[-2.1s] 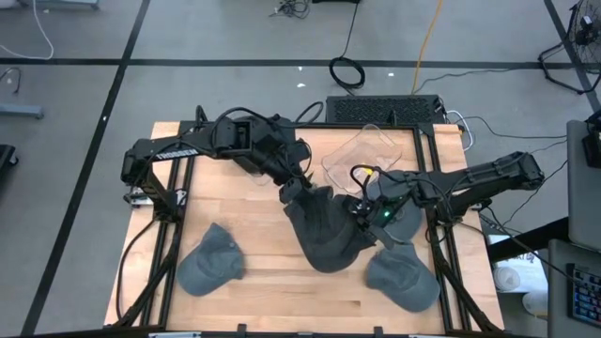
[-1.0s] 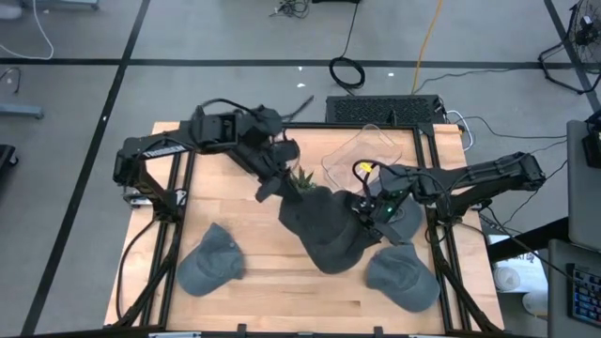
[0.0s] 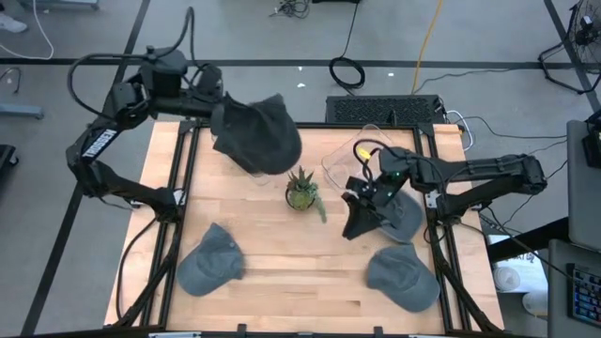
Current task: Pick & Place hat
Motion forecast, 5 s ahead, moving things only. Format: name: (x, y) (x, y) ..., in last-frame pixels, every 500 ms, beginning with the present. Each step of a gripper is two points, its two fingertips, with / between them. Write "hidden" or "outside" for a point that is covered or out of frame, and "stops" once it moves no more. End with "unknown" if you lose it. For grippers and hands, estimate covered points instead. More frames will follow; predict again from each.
black baseball cap: (260, 135) (251, 131) (244, 129) (246, 138) (251, 141) (249, 143) stops
robot's left gripper: (258, 112)/(258, 112) (236, 109)/(237, 110) (242, 111)/(242, 111) (255, 126)/(256, 126) (259, 140)/(260, 140) (248, 147)/(249, 148) (247, 136)/(253, 140) (264, 136)/(269, 143) (270, 148)/(271, 149) (246, 143)/(247, 143) (242, 145)/(242, 146)
robot's right gripper: (348, 239)/(345, 237) (322, 188)/(321, 185) (320, 171)/(319, 168) stops

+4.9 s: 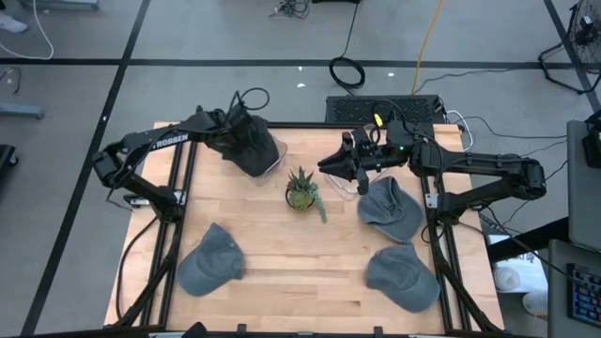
robot's left gripper: (242, 145)/(242, 145) (253, 138)/(255, 141) (250, 136)/(252, 140) (253, 166)/(252, 170) (259, 177)/(253, 190) (248, 210)/(236, 228) (241, 232)/(234, 251) (221, 246)/(232, 263) (218, 257)/(230, 276) (220, 261)/(234, 278) (219, 264)/(231, 276)
robot's right gripper: (319, 168)/(318, 164) (319, 169)/(318, 165) (319, 169)/(318, 164) (320, 170)/(318, 164) (322, 173)/(319, 166) (322, 172)/(319, 165) (325, 177)/(320, 172) (334, 192)/(328, 187) (338, 197)/(331, 191) stops

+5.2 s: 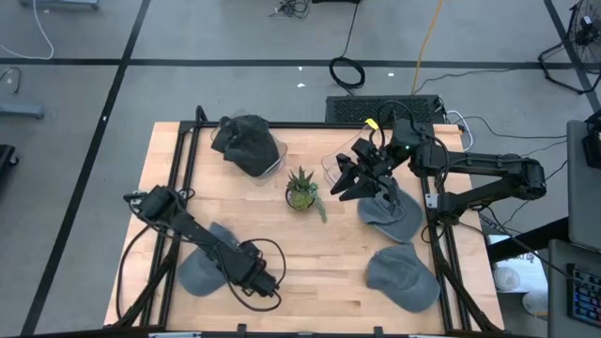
gray baseball cap: (210, 262) (218, 257) (235, 229) (259, 196) (268, 153) (269, 119) (275, 107) (277, 110) (289, 117) (301, 124) (305, 126)
robot's left gripper: (224, 267)/(228, 271) (232, 259)/(232, 259) (240, 224)/(240, 224) (260, 198)/(260, 198) (259, 158)/(259, 158) (259, 129)/(259, 129) (278, 114)/(278, 114) (282, 119)/(282, 119) (295, 125)/(295, 125) (309, 134)/(309, 134) (310, 135)/(310, 135)
robot's right gripper: (339, 198)/(332, 193) (350, 200)/(340, 196) (372, 194)/(361, 189) (363, 172)/(354, 170) (359, 163)/(350, 161) (351, 131)/(342, 125) (347, 113)/(343, 113) (343, 111)/(342, 118) (340, 114)/(338, 124) (337, 120)/(334, 131) (333, 128)/(332, 133)

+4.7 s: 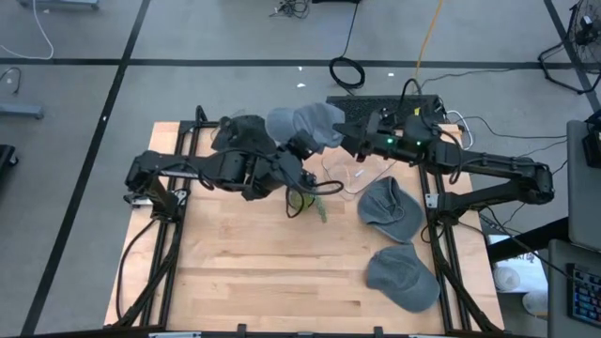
gray baseball cap: (306, 127) (310, 124) (341, 126) (374, 141) (364, 158) (376, 149) (379, 146) (377, 142) (375, 138) (380, 138) (377, 143)
robot's left gripper: (311, 135)/(311, 135) (308, 133)/(308, 133) (310, 138)/(309, 141) (296, 144)/(298, 151) (283, 145)/(284, 151) (273, 140)/(275, 147) stops
robot's right gripper: (333, 125)/(331, 136) (333, 129)/(333, 129) (359, 112)/(359, 112) (369, 140)/(369, 140) (369, 154)/(369, 154) (379, 136)/(379, 136) (387, 131)/(387, 131) (388, 118)/(388, 118) (383, 118)/(383, 118) (385, 124)/(385, 124) (385, 129)/(385, 129)

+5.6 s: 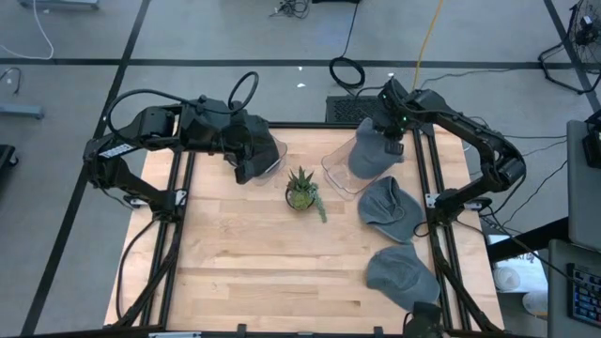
robot's left gripper: (272, 140)/(273, 147) (272, 142)/(273, 149) (273, 144)/(274, 151) (272, 140)/(273, 147) (272, 141)/(273, 147) (272, 141)/(274, 147) (272, 149)/(273, 155) (265, 154)/(266, 160) stops
robot's right gripper: (386, 134)/(386, 134) (390, 129)/(391, 124) (392, 125)/(399, 111) (383, 107)/(400, 92) (375, 117)/(392, 98) (374, 129)/(394, 109) (361, 161)/(380, 141) (367, 213)/(383, 194) (373, 227)/(388, 209) (377, 235)/(391, 218) (384, 238)/(397, 222)

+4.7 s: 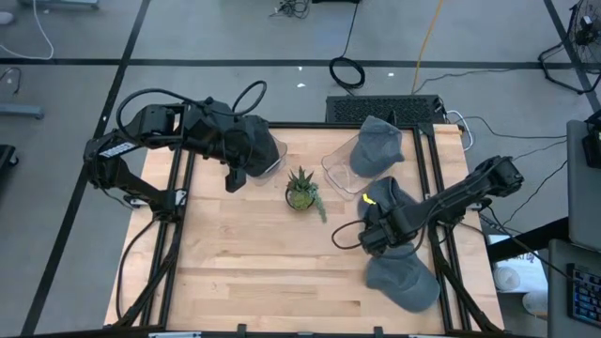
gray baseball cap: (391, 209) (391, 209) (389, 212) (377, 219) (352, 218) (320, 199) (292, 186) (279, 187) (279, 190) (280, 182) (283, 161)
robot's left gripper: (266, 158)/(266, 164) (266, 157)/(267, 164) (266, 157)/(267, 164) (267, 156)/(267, 162) (267, 154)/(267, 161) (268, 156)/(268, 162) (263, 146)/(263, 157) (258, 139)/(254, 167) (256, 147)/(244, 175) (256, 147)/(244, 175) (259, 141)/(249, 170)
robot's right gripper: (379, 237)/(393, 220) (384, 238)/(397, 223) (395, 230)/(396, 229) (392, 232)/(392, 232) (374, 237)/(374, 237) (346, 221)/(346, 221) (321, 207)/(321, 207) (307, 206)/(307, 206) (307, 206)/(307, 206) (310, 201)/(310, 201) (316, 182)/(316, 182)

